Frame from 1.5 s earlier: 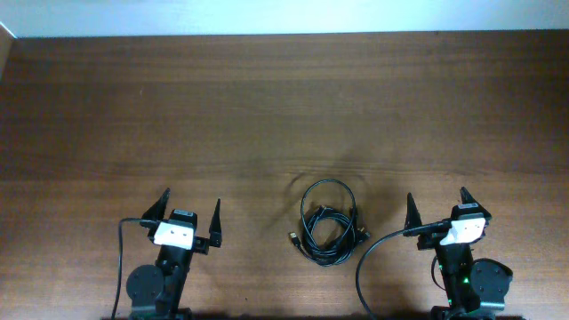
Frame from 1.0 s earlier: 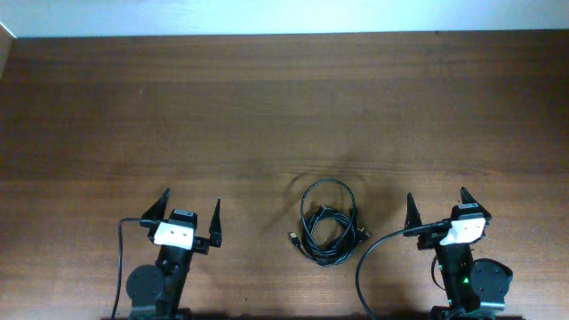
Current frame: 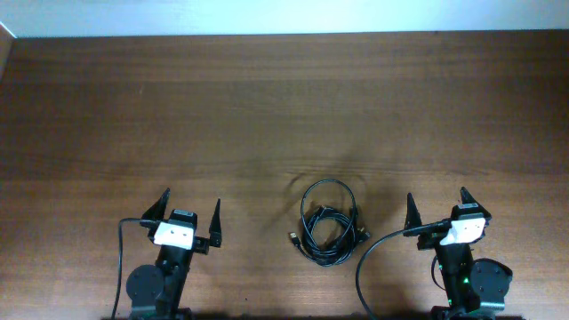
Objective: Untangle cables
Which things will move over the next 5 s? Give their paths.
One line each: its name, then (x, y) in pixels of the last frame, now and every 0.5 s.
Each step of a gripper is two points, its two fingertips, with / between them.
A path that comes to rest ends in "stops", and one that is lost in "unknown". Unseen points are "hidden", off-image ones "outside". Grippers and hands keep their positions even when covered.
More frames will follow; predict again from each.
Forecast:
robot's left gripper: (171, 189)/(218, 200) (171, 189)/(218, 200) (170, 189)/(218, 200) (173, 194)/(220, 205) (178, 194)/(224, 207) (177, 183)/(222, 196) (188, 181)/(229, 196) (223, 183)/(259, 208) (233, 179)/(267, 205) (229, 160)/(264, 187) (220, 159)/(255, 178)
robot's right gripper: (411, 194)/(459, 188) (411, 194)/(459, 188) (411, 194)/(459, 188) (411, 194)/(459, 188) (411, 194)/(459, 188) (411, 194)/(459, 188) (411, 194)/(459, 188) (411, 194)/(459, 188) (411, 194)/(459, 188) (411, 194)/(459, 188) (402, 196)/(443, 190)

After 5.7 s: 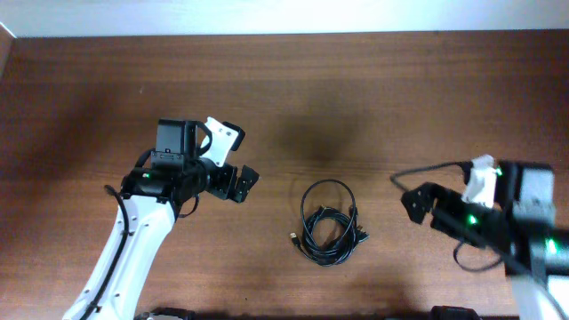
black cable bundle: (328, 229) (328, 229) (327, 230) (325, 231) (322, 229) (314, 214) (299, 186) (295, 177) (291, 170) (282, 158) (268, 133)
robot's left gripper: (222, 159)/(258, 177) (222, 159)/(258, 176) (222, 159)/(258, 176) (222, 159)/(258, 176) (222, 159)/(258, 176) (228, 160)/(262, 179) (269, 169)/(283, 204) (271, 158)/(285, 179) (274, 171)/(279, 178) (266, 156)/(268, 157) (251, 141)/(252, 139)
robot's right gripper: (404, 199)/(443, 216) (355, 207)/(391, 221) (338, 215)/(377, 216) (345, 222)/(371, 222) (338, 243)/(351, 241) (331, 184)/(331, 184) (320, 169)/(320, 169) (320, 174)/(320, 174) (314, 172)/(314, 172) (306, 175)/(344, 165) (296, 169)/(331, 161)

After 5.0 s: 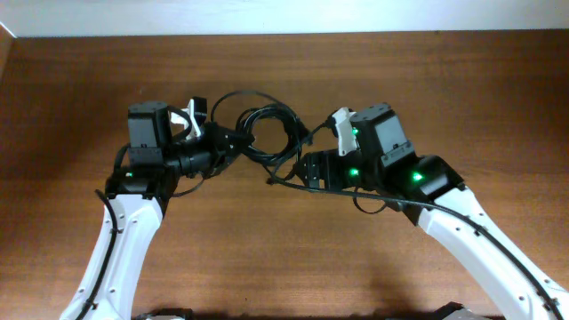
black cable bundle: (268, 133) (271, 145) (266, 164) (275, 177) (276, 178) (273, 176) (271, 176) (277, 196) (276, 205) (278, 209) (281, 211)
robot's left gripper: (251, 141)/(252, 139) (257, 154)/(259, 154) (251, 161)/(252, 163) (266, 169)/(267, 172) (255, 158)/(260, 166) (257, 161)/(257, 161) (211, 158)/(236, 154) (237, 152)/(260, 176) (262, 179)/(262, 179) (231, 163)/(262, 177) (249, 163)/(273, 186)
robot's right gripper: (296, 169)/(331, 161) (326, 147)/(365, 151) (305, 172)/(330, 157) (295, 184)/(296, 181) (298, 184)/(299, 184) (296, 185)/(296, 184) (294, 186)/(295, 185) (294, 188)/(294, 188) (288, 186)/(289, 186) (289, 188)/(289, 187) (294, 192)/(294, 192)

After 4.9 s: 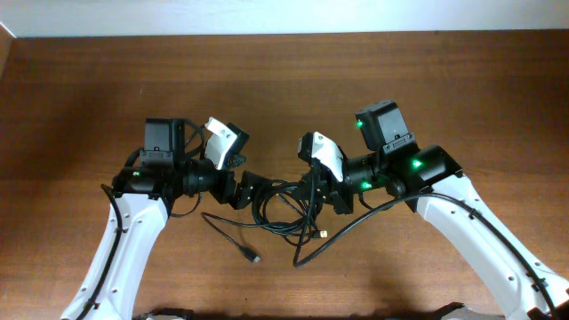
black cable bundle: (281, 212) (282, 207) (271, 184) (272, 179) (275, 177) (279, 176) (281, 166) (280, 169) (278, 172) (276, 174) (270, 174)
robot's left gripper: (247, 160)/(272, 184) (267, 186)/(278, 207) (243, 164)/(243, 164) (236, 161)/(236, 161) (212, 164)/(208, 141) (225, 171)/(261, 164) (200, 183)/(243, 192) (208, 170)/(250, 179) (250, 167)/(289, 181) (228, 159)/(270, 180) (251, 165)/(251, 165)
robot's right gripper: (293, 193)/(293, 192) (290, 178)/(290, 178) (298, 176)/(298, 176) (300, 174)/(300, 174) (300, 175)/(300, 175) (300, 175)/(300, 175) (301, 153)/(301, 153) (290, 156)/(290, 156) (293, 159)/(293, 159) (291, 172)/(291, 172) (288, 181)/(288, 181)

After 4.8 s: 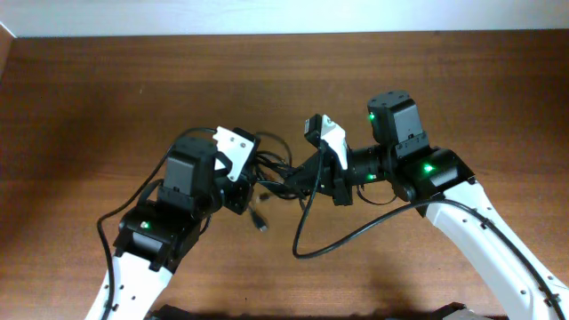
black cable bundle: (270, 173) (270, 176) (268, 171) (265, 166) (268, 163) (271, 156) (278, 162) (269, 166) (269, 161) (268, 154) (267, 148)
robot's left gripper: (251, 166)/(251, 166) (253, 163)/(258, 166) (250, 159)/(250, 159) (247, 158)/(247, 158) (241, 157)/(241, 157) (240, 154)/(240, 154) (254, 161)/(254, 161) (236, 152)/(236, 152) (215, 154)/(262, 160) (243, 160)/(281, 198) (258, 165)/(283, 193)
robot's right gripper: (288, 180)/(288, 180) (289, 184)/(289, 184) (289, 188)/(290, 185) (290, 194)/(292, 180) (307, 174)/(325, 164) (295, 182)/(308, 166) (299, 165)/(317, 151) (294, 169)/(294, 169) (290, 164)/(291, 164) (283, 153)/(283, 153) (281, 158)/(282, 157)

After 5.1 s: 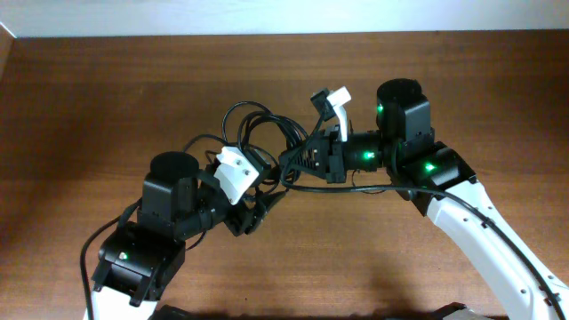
black cable bundle: (267, 147) (269, 156) (264, 191) (253, 196) (240, 197) (238, 194) (238, 193) (248, 148) (274, 150) (275, 166) (278, 157)
robot's left gripper: (259, 166)/(283, 193) (276, 180)/(276, 181) (272, 179)/(272, 179) (252, 162)/(255, 164) (239, 161)/(280, 179) (195, 183)/(236, 176) (217, 183)/(221, 183) (222, 136)/(222, 136) (242, 130)/(242, 130) (221, 135)/(223, 136) (212, 133)/(256, 147)
robot's right gripper: (281, 159)/(282, 158) (281, 160)/(282, 160) (280, 163)/(294, 151) (294, 163)/(317, 154) (303, 161)/(329, 155) (306, 162)/(333, 157) (306, 163)/(333, 157) (306, 164)/(334, 159) (289, 176)/(308, 160) (296, 173)/(296, 173) (289, 180)/(289, 180)

